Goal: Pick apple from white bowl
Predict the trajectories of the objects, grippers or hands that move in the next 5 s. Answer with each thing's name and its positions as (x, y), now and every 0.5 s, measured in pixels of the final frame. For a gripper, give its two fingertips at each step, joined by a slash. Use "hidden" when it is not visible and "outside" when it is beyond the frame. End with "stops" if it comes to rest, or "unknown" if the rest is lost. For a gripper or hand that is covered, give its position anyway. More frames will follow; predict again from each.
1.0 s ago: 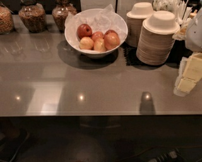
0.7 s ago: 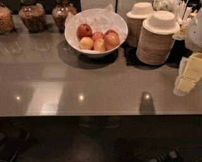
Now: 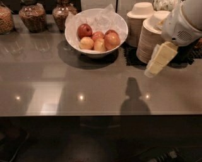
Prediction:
robot gripper: (149, 76)/(148, 70) (126, 61)/(127, 55) (103, 46)/(106, 40) (102, 46)/(104, 40) (99, 47)/(102, 39) (98, 47)/(101, 37) (100, 47)/(103, 35) (102, 49)/(105, 35) (104, 51)/(106, 37) (105, 50)/(107, 38) (105, 47)/(107, 36)

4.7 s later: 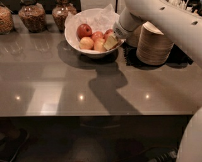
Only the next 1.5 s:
large red-yellow apple: (112, 40) (111, 36) (110, 29) (109, 24)
robot gripper: (105, 49)/(107, 38) (104, 45)/(106, 35) (104, 39)/(106, 29) (103, 34)/(105, 24)

